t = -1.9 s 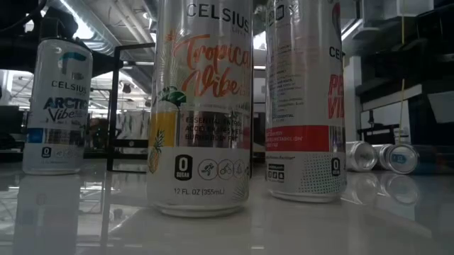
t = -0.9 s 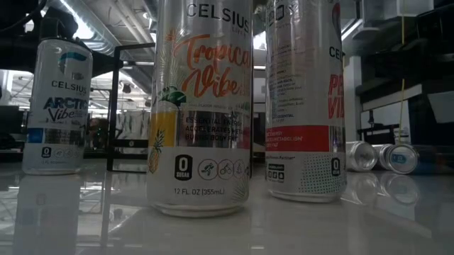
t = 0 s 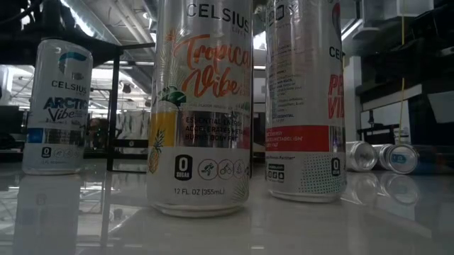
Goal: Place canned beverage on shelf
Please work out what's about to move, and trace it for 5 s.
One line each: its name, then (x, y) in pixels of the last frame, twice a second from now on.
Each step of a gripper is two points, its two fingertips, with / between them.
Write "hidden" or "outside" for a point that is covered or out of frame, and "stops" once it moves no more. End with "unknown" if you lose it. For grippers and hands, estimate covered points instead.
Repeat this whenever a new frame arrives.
robot's left gripper: (124, 51)/(124, 50) (125, 60)/(124, 45) (124, 49)/(121, 26) (135, 30)/(135, 6) (137, 25)/outside (91, 30)/(109, 9) (78, 38)/(94, 19) (69, 44)/(84, 28) (65, 54)/(79, 40) (60, 62)/(74, 48) (70, 53)/(86, 38)

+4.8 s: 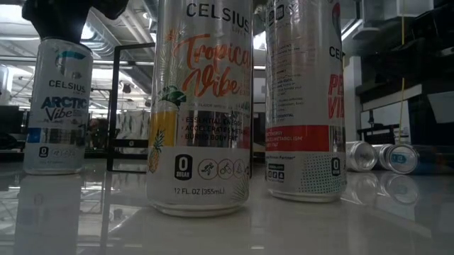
white and blue Celsius Arctic Vibe can: (58, 106) (58, 106) (58, 106) (58, 106) (56, 106) (53, 101) (45, 89) (82, 57) (133, 62) (141, 83) (151, 84)
robot's left gripper: (61, 57)/(76, 42) (72, 52)/(86, 35) (77, 54)/(90, 38) (69, 65)/(81, 51) (67, 77)/(80, 64) (67, 76)/(77, 65) (66, 57)/(73, 44) (95, 37)/(102, 27) (141, 44)/(147, 33) (151, 63)/(155, 49) (160, 61)/(164, 45)

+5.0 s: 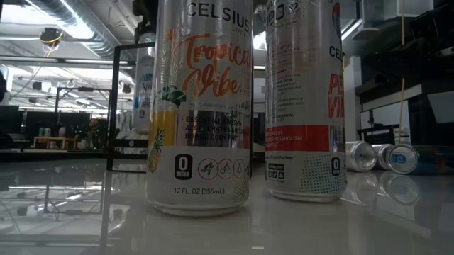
robot's left gripper: (160, 61)/(164, 45) (159, 59)/(162, 44) (160, 60)/(163, 43) (166, 60)/(171, 39) (184, 63)/(192, 45) (201, 61)/(209, 44) (204, 60)/(214, 46) stops
robot's right gripper: (363, 62)/(363, 62) (363, 62)/(363, 62) (363, 62)/(363, 62) (363, 62)/(363, 62) (362, 49)/(362, 49) outside/(361, 17) outside outside outside outside outside

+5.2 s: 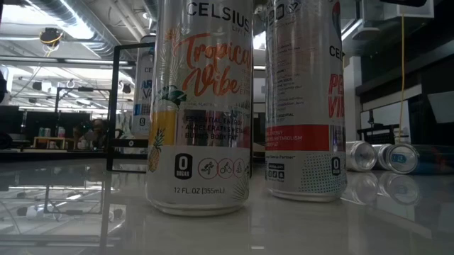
robot's left gripper: (206, 59)/(212, 46) (206, 59)/(212, 46) (206, 59)/(212, 46) (206, 59)/(212, 46) (206, 59)/(212, 46) (206, 59)/(212, 46) (206, 59)/(212, 46) (206, 59)/(212, 46) (206, 59)/(212, 46) (205, 61)/(211, 50) (202, 67)/(207, 61)
robot's right gripper: outside/(407, 4) outside/(407, 11) outside/(441, 54) outside outside outside outside outside outside (397, 58)/(377, 73) (319, 53)/(313, 63)

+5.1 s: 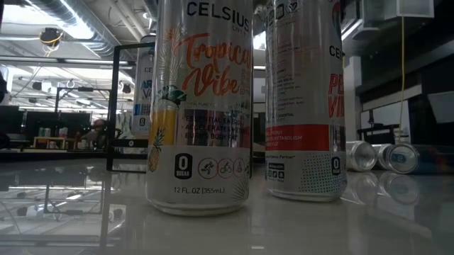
white and pink can with palm print: hidden (267, 98) (263, 102) (259, 106) (257, 110) (255, 113) stops
robot's right gripper: (307, 54)/(304, 63) (273, 71)/(273, 76) (261, 85)/(260, 89) (261, 92)/(260, 96) (257, 91)/(257, 95) (254, 90)/(254, 94) (247, 88)/(248, 91) (248, 82)/(249, 85) (273, 60)/(270, 70) (277, 68)/(275, 80) (262, 97)/(264, 106)

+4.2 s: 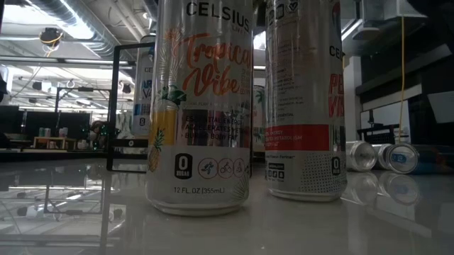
robot's right gripper: (279, 51)/(275, 65) (269, 85)/(270, 95) (259, 98)/(260, 106) (257, 101)/(262, 107) (259, 102)/(262, 110) (275, 105)/(277, 115) (321, 98)/(322, 105) (332, 114)/(345, 118) (329, 118)/(346, 121) (331, 140)/(350, 143) (331, 155)/(350, 156)

